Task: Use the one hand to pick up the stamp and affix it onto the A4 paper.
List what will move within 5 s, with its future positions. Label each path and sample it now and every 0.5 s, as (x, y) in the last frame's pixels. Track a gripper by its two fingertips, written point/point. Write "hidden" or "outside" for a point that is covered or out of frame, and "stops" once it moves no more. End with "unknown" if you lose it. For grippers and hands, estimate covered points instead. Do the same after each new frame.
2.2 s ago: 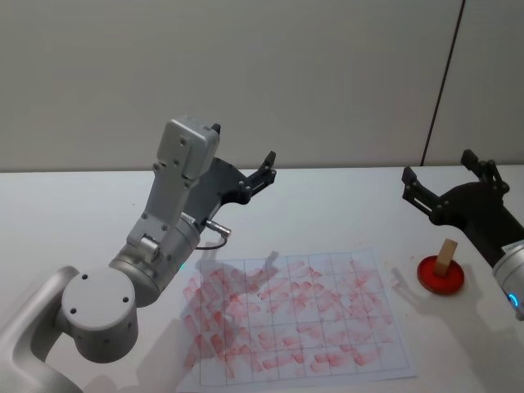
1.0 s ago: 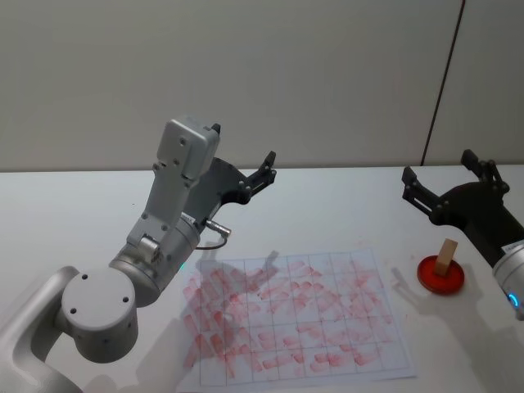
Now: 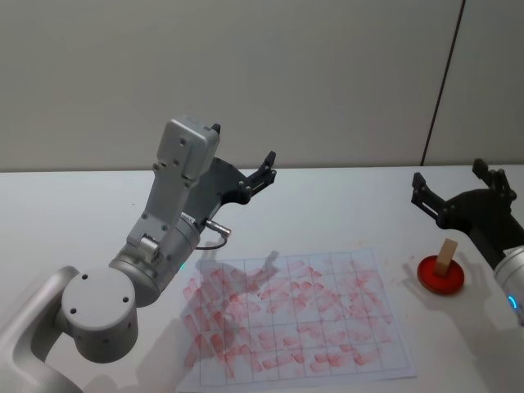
wooden stamp: (445, 257) (445, 257) (445, 257) (445, 257) (445, 257) (445, 257) (445, 257) (442, 250) (434, 234) (425, 217) (399, 213)
robot's right gripper: (416, 181)/(472, 167) (425, 200)/(481, 192) (421, 215)/(476, 210) (417, 229)/(471, 226) (412, 240)/(467, 238) (417, 250)/(470, 250) (423, 251)/(464, 251) (437, 254)/(451, 255) (442, 256)/(454, 257) (436, 216)/(449, 216) (395, 204)/(407, 202)

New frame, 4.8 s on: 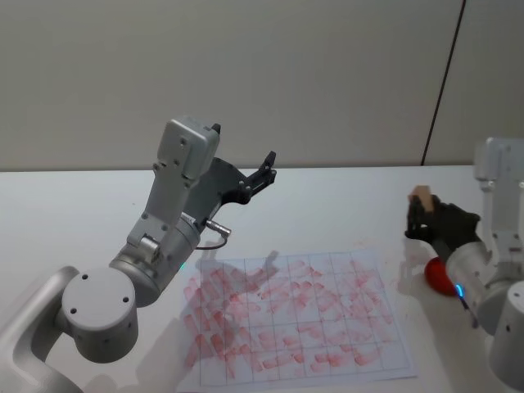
wooden stamp: (420, 207) (367, 222) (341, 256) (332, 269) (327, 267) (322, 263) (341, 225) (378, 230) (418, 254) (443, 258) (447, 263)
robot's right gripper: (414, 202)/(426, 202) (361, 218)/(373, 216) (333, 253)/(343, 250) (327, 271)/(337, 268) (320, 275)/(330, 271) (315, 270)/(325, 265) (335, 224)/(345, 220) (375, 229)/(386, 225) (413, 253)/(424, 249) (441, 258)/(453, 255) (436, 259)/(459, 254)

